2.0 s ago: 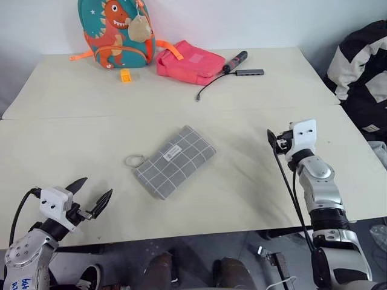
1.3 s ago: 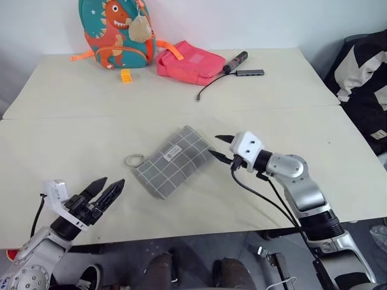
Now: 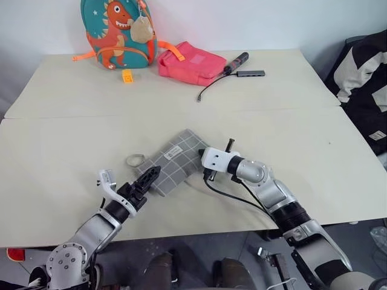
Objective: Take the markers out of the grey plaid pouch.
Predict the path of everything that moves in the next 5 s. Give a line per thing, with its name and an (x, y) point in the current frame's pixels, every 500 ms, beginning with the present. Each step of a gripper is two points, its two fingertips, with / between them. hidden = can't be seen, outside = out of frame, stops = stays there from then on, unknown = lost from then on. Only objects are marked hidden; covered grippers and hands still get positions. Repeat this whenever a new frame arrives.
grey plaid pouch: (174, 162) (175, 161) (178, 157) (183, 146) (192, 139) (198, 138) (200, 138) (198, 138) (196, 138) (191, 159) (189, 167)
left gripper: (161, 166)/(158, 176) (159, 166)/(156, 175) (160, 166)/(157, 169) (162, 158)/(159, 157) (166, 153)/(163, 150) (171, 149)/(169, 146) (171, 150)/(169, 147) (171, 151)/(169, 148) (178, 144)/(174, 146) (172, 167)/(169, 167) (164, 176)/(161, 176)
right gripper: (198, 163)/(198, 150) (199, 162)/(199, 150) (197, 157)/(200, 142) (192, 146)/(202, 124) (169, 132)/(185, 106) (167, 129)/(184, 105) (169, 132)/(187, 116) (174, 140)/(182, 131) (174, 120)/(178, 118) (183, 140)/(186, 138) (213, 140)/(215, 138)

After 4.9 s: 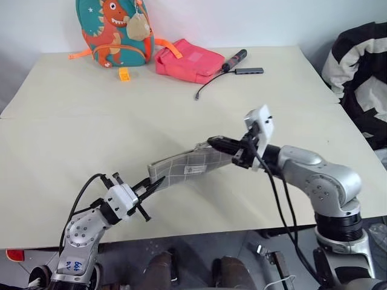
grey plaid pouch: (190, 167) (184, 167) (185, 167) (184, 167) (185, 166) (186, 167) (188, 166) (187, 164) (186, 164) (186, 161) (187, 157)
right gripper: (207, 141)/(210, 139) (235, 135)/(237, 134) (239, 141)/(242, 138) (233, 129)/(239, 117) (200, 150)/(201, 148) (185, 164)/(187, 159) (178, 173)/(185, 160) (172, 170)/(180, 158) (171, 175)/(177, 163) (171, 174)/(176, 164) (171, 171)/(175, 163)

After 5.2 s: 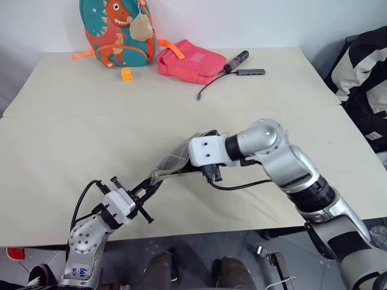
grey plaid pouch: (187, 155) (182, 149) (186, 157) (184, 157) (183, 156) (181, 159) (180, 159) (182, 159) stops
black marker with red cap: hidden hidden (201, 149) (218, 133) (247, 127) (272, 152) (273, 151) hidden hidden hidden hidden
left gripper: (163, 178)/(160, 176) (162, 175)/(159, 174) (164, 164)/(161, 166) (162, 165)/(160, 167) (162, 168)/(159, 169) (160, 170)/(158, 171) (161, 171)/(158, 172) (162, 171)/(160, 172) (164, 172)/(161, 173) (165, 173)/(162, 174) (165, 175)/(162, 174)
right gripper: (171, 170)/(175, 163) (183, 161)/(183, 156) (203, 152)/(203, 146) (226, 139)/(227, 131) (253, 135)/(256, 127) (274, 160)/(281, 153) (259, 165)/(274, 150) (229, 167)/(238, 156) (198, 168)/(201, 162) (174, 174)/(176, 166) (168, 176)/(170, 167)

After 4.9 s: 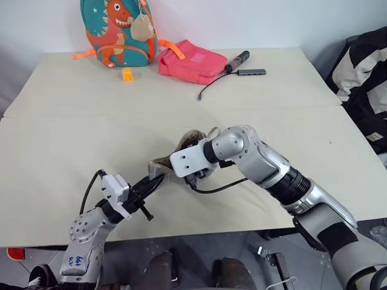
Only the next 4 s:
grey plaid pouch: (183, 158) (184, 159) (184, 159) (183, 157) (183, 156) (177, 156) (175, 156) (150, 149) (150, 149)
green highlighter: hidden hidden hidden (189, 156) (206, 96) (246, 152) (252, 164) stops
left gripper: (165, 174)/(162, 174) (164, 177)/(161, 175) (164, 176)/(161, 175) (164, 173)/(161, 174) (163, 172)/(160, 173) (158, 171)/(155, 172) (155, 170)/(153, 172) (132, 159)/(130, 163) (109, 164)/(129, 172)
right gripper: (169, 177)/(171, 167) (166, 174)/(168, 167) (169, 172)/(169, 167) (190, 164)/(191, 158) (205, 109)/(213, 95) (245, 158)/(250, 149) (243, 171)/(248, 155) (217, 163)/(226, 145) (217, 164)/(226, 146)

